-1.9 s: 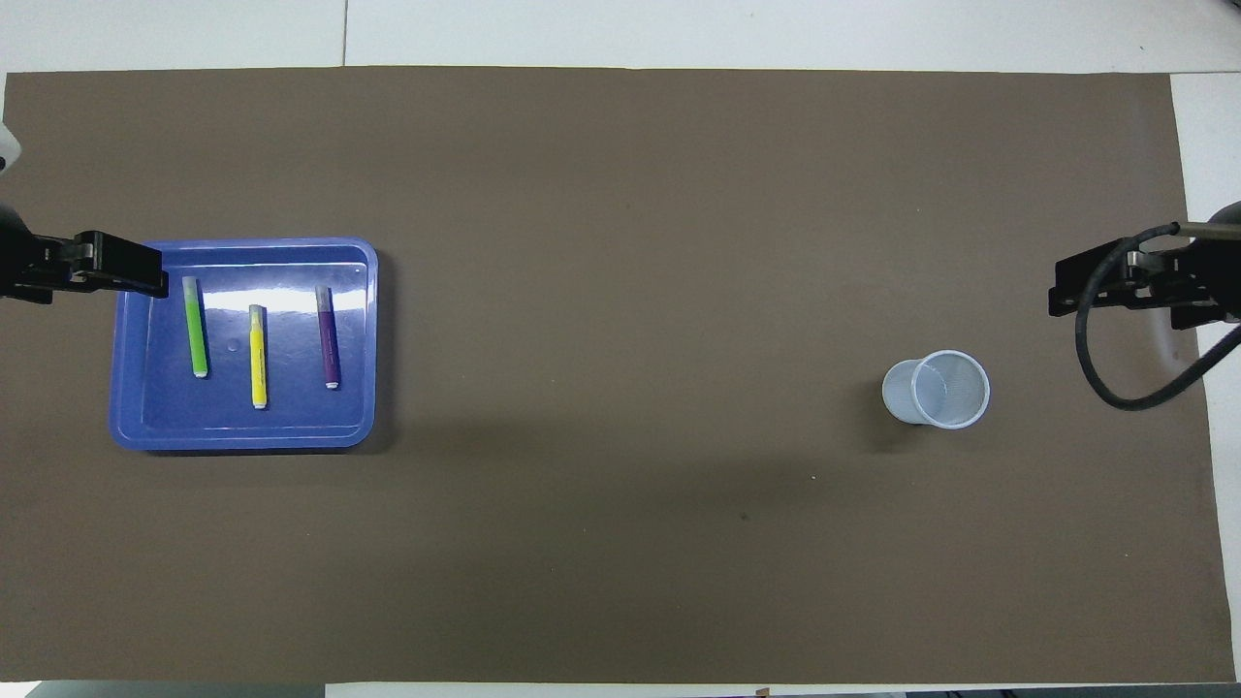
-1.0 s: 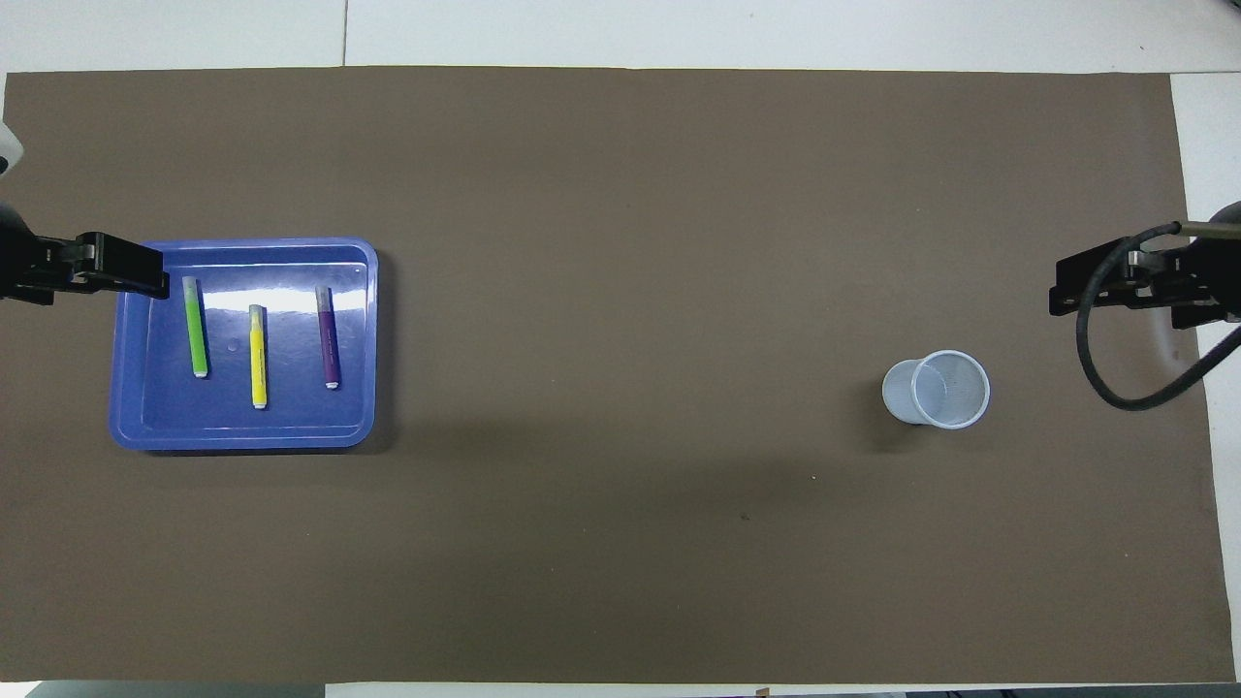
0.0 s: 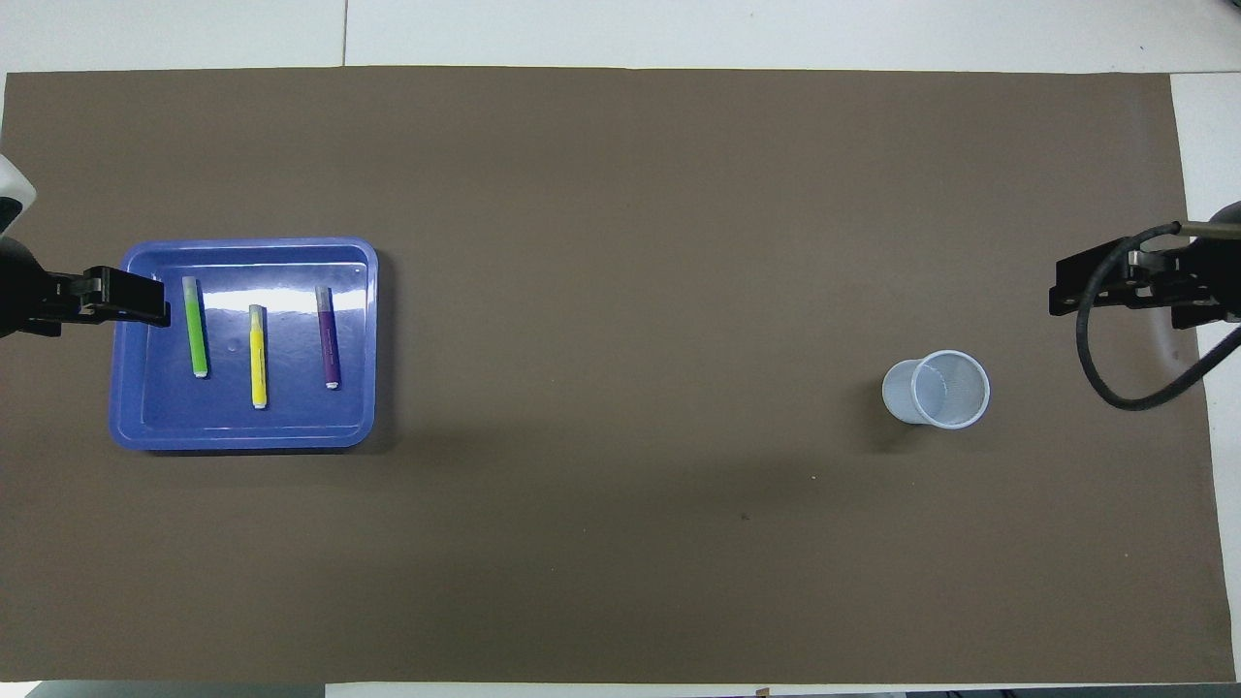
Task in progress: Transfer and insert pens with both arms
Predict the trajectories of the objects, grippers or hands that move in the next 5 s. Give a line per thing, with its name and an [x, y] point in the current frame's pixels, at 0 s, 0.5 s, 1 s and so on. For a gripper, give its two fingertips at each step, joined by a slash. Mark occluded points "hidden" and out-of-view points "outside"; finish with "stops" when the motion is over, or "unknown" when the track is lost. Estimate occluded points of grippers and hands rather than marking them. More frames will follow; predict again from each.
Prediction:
green pen: [196, 328] [196, 328] [196, 328] [196, 328] [196, 328] [202, 326] [200, 323] [187, 315] [184, 327] [404, 388] [574, 393]
robot's left gripper: [158, 314]/[54, 323] [161, 338]/[72, 351] [203, 316]/[130, 328] [224, 320]/[157, 332] [219, 328]/[177, 335] [205, 330]/[193, 332] [202, 327]/[190, 329] [183, 317]/[169, 319] [239, 344]/[226, 354] [412, 382]/[405, 399] [580, 385]/[580, 403]
robot's right gripper: [1175, 314]/[1059, 301] [1175, 314]/[1059, 301] [1174, 314]/[1059, 301] [1174, 314]/[1059, 302] [1174, 314]/[1058, 302] [1171, 313]/[1055, 302] [1158, 317]/[1045, 305] [1147, 336]/[1035, 325] [1063, 360]/[969, 345] [982, 374]/[918, 337] [928, 379]/[883, 318]

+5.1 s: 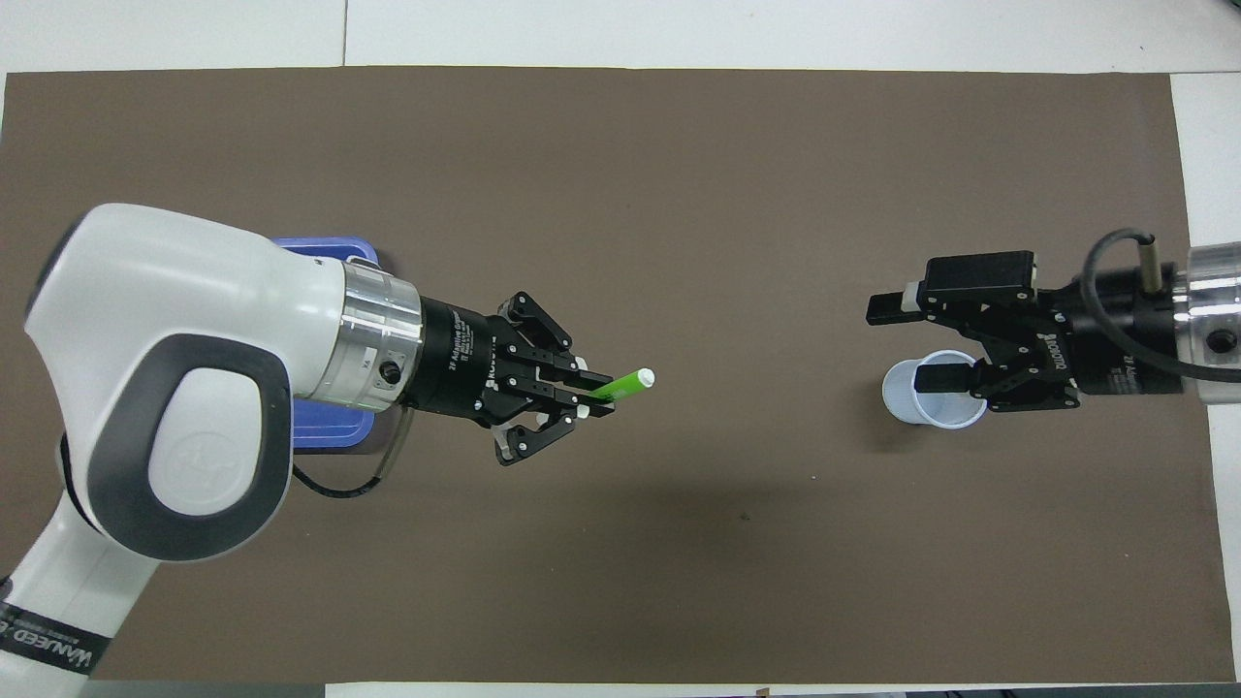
green pen: [605, 394] [684, 406] [698, 407] [698, 407] [700, 406] [702, 401] [706, 398] [756, 409] [854, 387] [920, 364] [1000, 348]
robot's left gripper: [601, 387]/[602, 405] [690, 405]/[694, 423] [689, 403]/[693, 421] [689, 402]/[693, 419] [689, 400]/[693, 418] [688, 398]/[692, 415] [684, 375]/[700, 436] [655, 342]/[682, 439] [568, 292]/[600, 379] [515, 305]/[527, 397] [391, 327]/[371, 414]
robot's right gripper: [915, 377]/[871, 314] [816, 408]/[756, 355] [774, 406]/[705, 368] [750, 408]/[697, 385] [732, 405]/[703, 392] [727, 401]/[714, 395] [731, 398]/[717, 393] [794, 397]/[779, 394] [900, 366]/[884, 369] [978, 342]/[961, 349] [1044, 326]/[1028, 333]

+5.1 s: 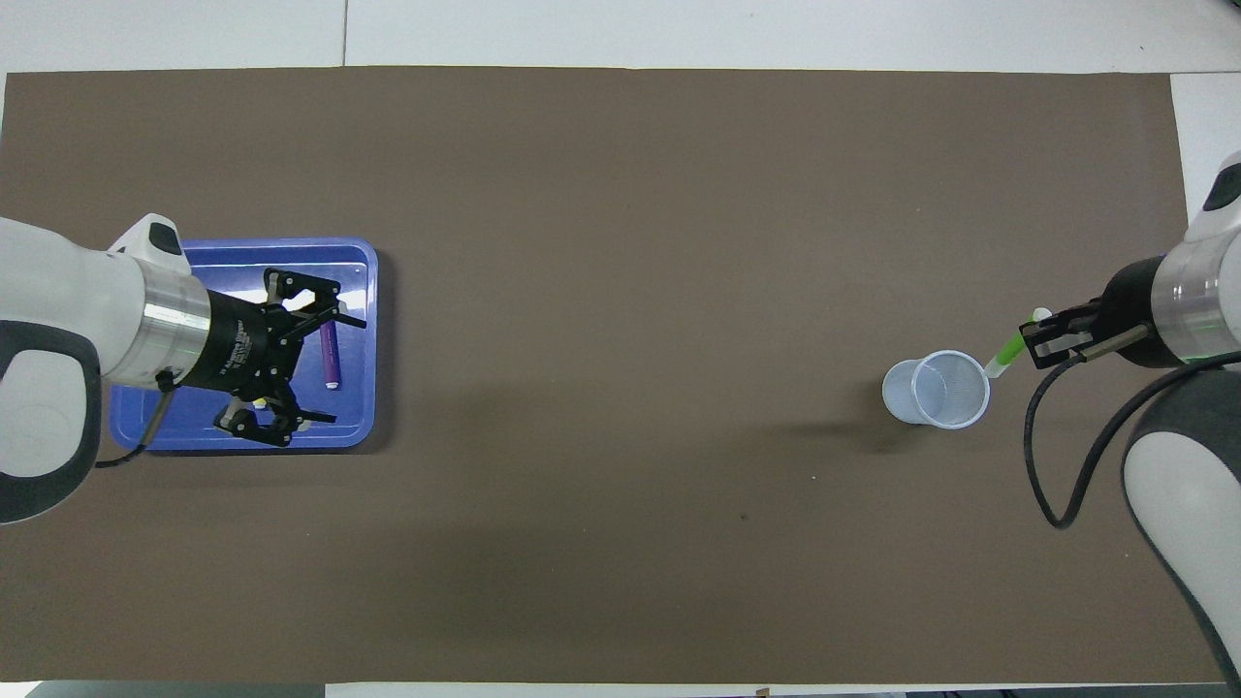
green pen: [1016, 345] [979, 359] [959, 373] [935, 382] [935, 382] [935, 382] [935, 382] [935, 382] hidden hidden hidden
yellow pen: [258, 357] [258, 357] [258, 357] [258, 357] [258, 357] [257, 357] [255, 357] [249, 354] [250, 351] [345, 370] [520, 399]
robot's left gripper: [356, 326]/[330, 411] [270, 345]/[203, 403] [243, 322]/[169, 344] [261, 334]/[194, 339] [275, 343]/[215, 346] [271, 345]/[232, 347] [259, 346]/[247, 346] [245, 337]/[232, 340] [253, 331]/[241, 339] [363, 349]/[355, 366] [545, 417]/[541, 435]
robot's right gripper: [1046, 327]/[1029, 333] [991, 348]/[977, 353] [997, 356]/[965, 369] [1035, 335]/[955, 363] [999, 364]/[938, 350] [976, 378]/[920, 344] [971, 381]/[916, 342] [889, 378]/[833, 319] [795, 384]/[734, 316] [785, 385]/[724, 316] [725, 390]/[663, 314]

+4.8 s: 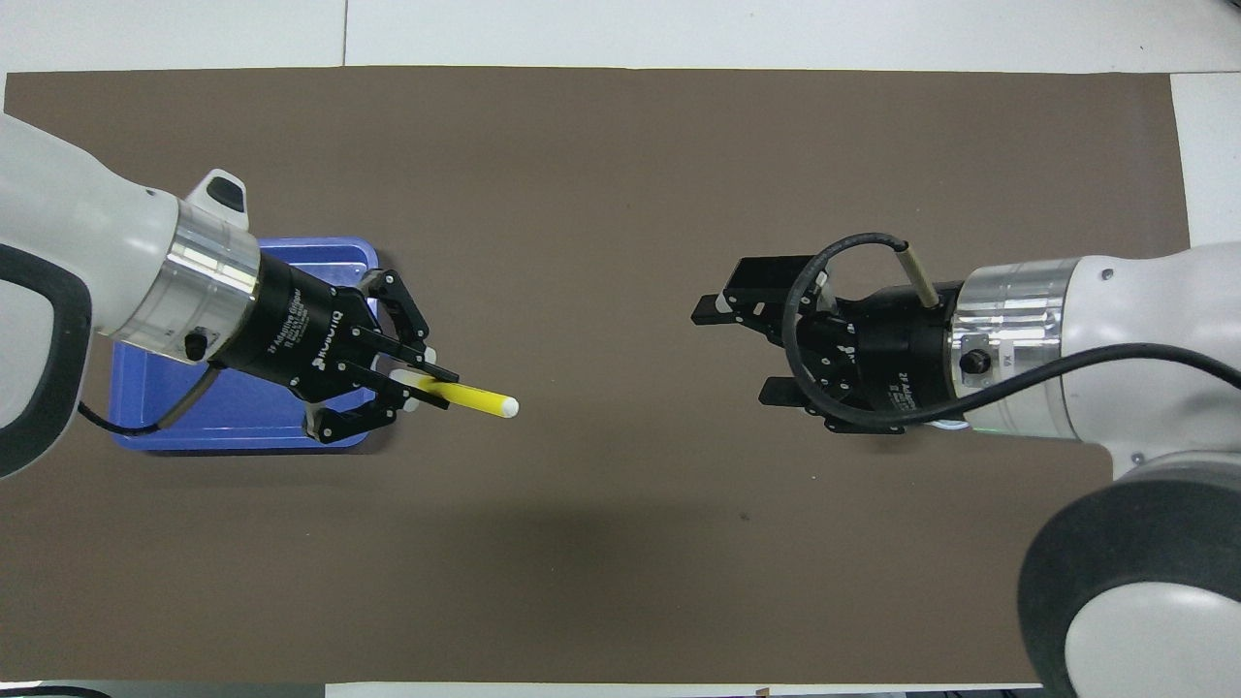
yellow pen: [462, 394] [622, 408] [633, 409] [633, 400] [634, 393] [634, 392] [635, 390] [777, 407] [933, 387] [1009, 361] [970, 349]
robot's left gripper: [483, 401]/[476, 419] [611, 411]/[611, 429] [608, 401]/[608, 420] [611, 399]/[612, 417] [612, 391]/[613, 409] [613, 389]/[615, 407] [606, 360]/[613, 415] [551, 319]/[565, 417] [463, 317]/[455, 412] [337, 306]/[300, 388] [296, 320]/[227, 360]
robot's right gripper: [748, 388]/[687, 313] [690, 415]/[620, 345] [704, 449]/[620, 402] [692, 406]/[634, 369] [686, 394]/[639, 361] [669, 382]/[655, 372] [678, 382]/[663, 372] [809, 386]/[793, 382] [968, 360]/[951, 365] [1040, 338]/[1022, 348] [989, 321]/[975, 329]

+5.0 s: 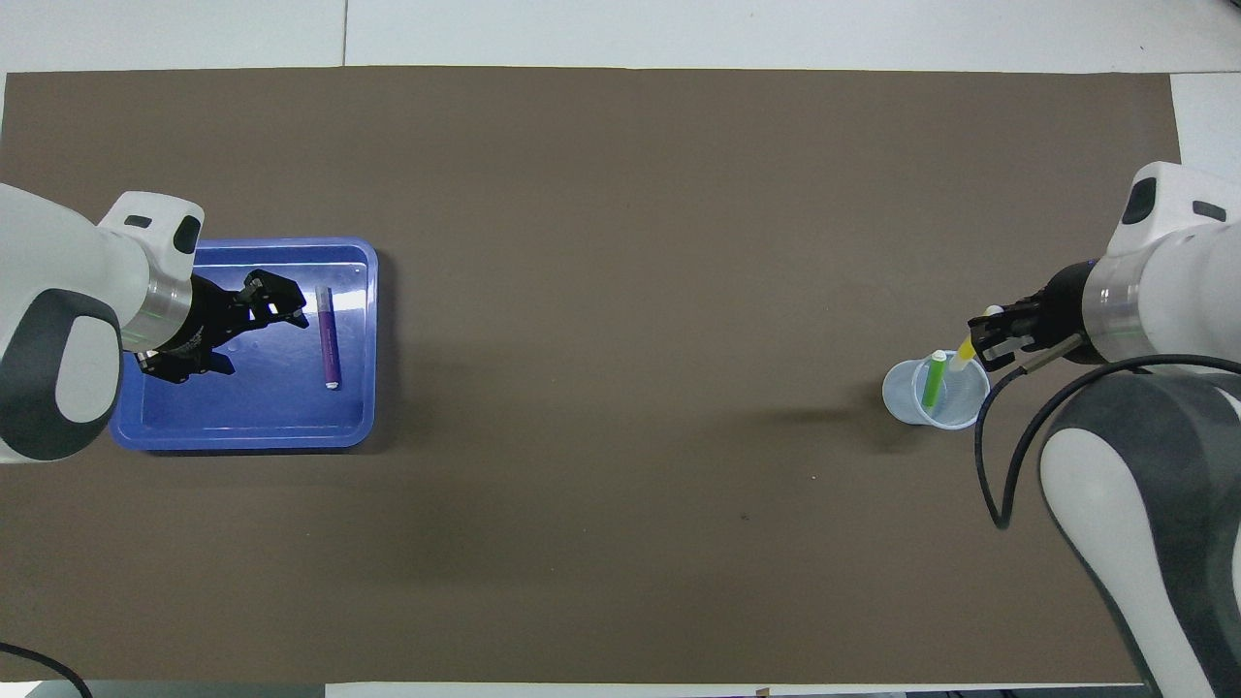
yellow pen: [971, 347] [954, 372] [939, 378] [938, 378] [938, 378] hidden hidden hidden hidden [938, 378] [938, 378]
purple pen: [328, 337] [328, 337] [328, 337] [328, 337] [324, 337] [324, 337] [315, 337] [380, 367] [511, 422] [571, 431] [585, 426]
robot's left gripper: [296, 319]/[228, 362] [310, 332]/[239, 349] [332, 335]/[264, 348] [347, 339]/[284, 351] [335, 337]/[303, 343] [327, 336]/[316, 338] [309, 321]/[296, 327] [342, 337]/[332, 350] [510, 410]/[504, 428] [571, 422]/[568, 440] [575, 416]/[573, 434]
robot's right gripper: [994, 318]/[979, 326] [968, 348]/[953, 357] [1023, 326]/[952, 366] [1006, 357]/[937, 356] [925, 380]/[863, 335] [843, 375]/[776, 317] [799, 378]/[732, 315] [777, 381]/[710, 314] [683, 396]/[615, 325] [644, 411]/[577, 342] [635, 443]/[563, 380]

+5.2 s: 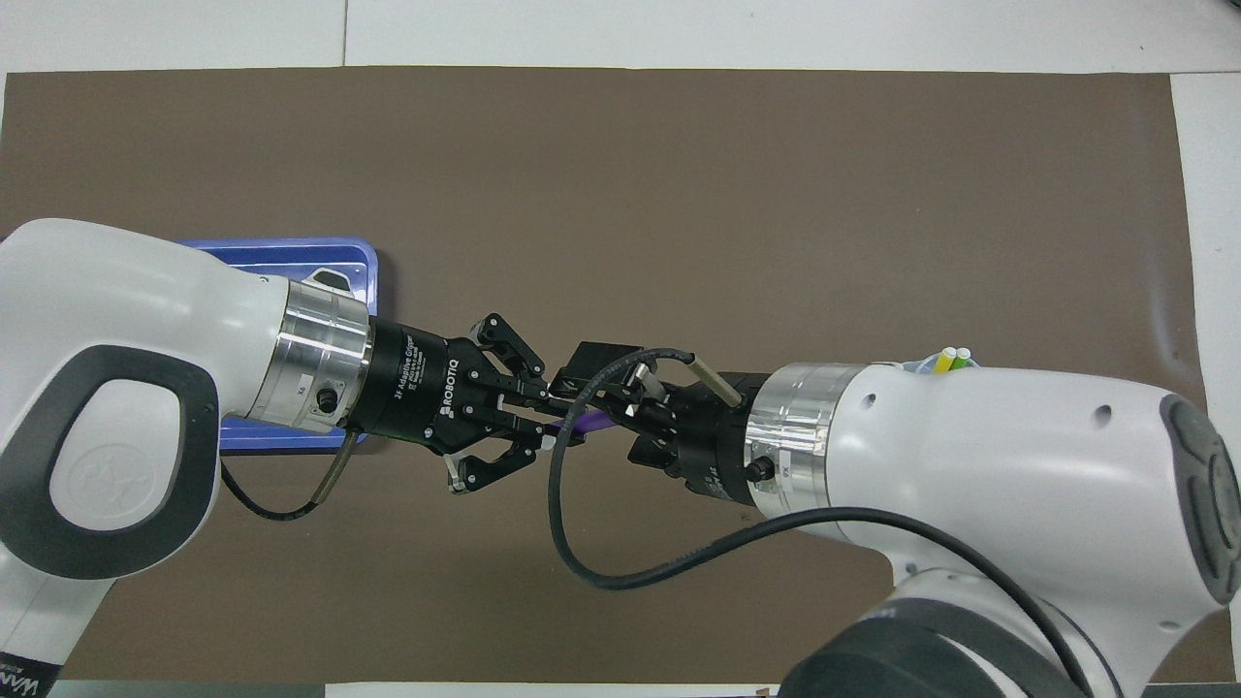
purple pen: [586, 425] [592, 423] [597, 422] [672, 418] [912, 389] [988, 357] [958, 377] [926, 392] stops
robot's left gripper: [575, 415]/[574, 434] [572, 410]/[571, 429] [573, 399]/[572, 430] [557, 352]/[554, 456] [507, 312]/[510, 414] [471, 274]/[482, 375] [388, 244]/[396, 343] [249, 268]/[194, 342] [178, 301]/[73, 316] [128, 342]/[32, 301] [137, 342]/[40, 310]
robot's right gripper: [634, 444]/[563, 383] [605, 421]/[589, 408] [610, 417]/[595, 405] [706, 413]/[690, 406] [933, 378]/[915, 383] [1008, 346]/[992, 355] [988, 379]/[974, 386] [1020, 361]/[967, 388] [1064, 363]/[984, 383] [1098, 367]/[1007, 374] [1180, 355]/[1066, 375]

